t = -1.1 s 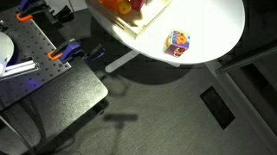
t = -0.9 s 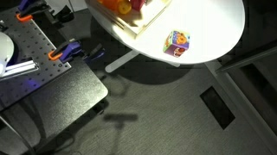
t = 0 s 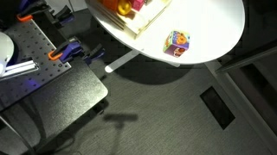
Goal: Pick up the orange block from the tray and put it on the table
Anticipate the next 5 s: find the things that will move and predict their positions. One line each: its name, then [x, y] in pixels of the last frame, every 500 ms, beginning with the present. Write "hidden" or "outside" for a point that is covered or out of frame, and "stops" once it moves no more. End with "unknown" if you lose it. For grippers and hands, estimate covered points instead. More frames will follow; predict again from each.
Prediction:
round yellow toy fruit: [124, 7] [124, 7] [124, 7] [124, 7] [124, 7] [124, 7] [124, 7] [124, 8] [126, 9] [129, 11] [132, 12]

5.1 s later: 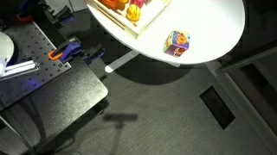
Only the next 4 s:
orange block: [109, 1] hidden hidden hidden hidden [74, 0] hidden hidden hidden
round yellow toy fruit: [133, 13] [132, 11] [131, 9] [131, 10] [132, 11] [128, 9] stops

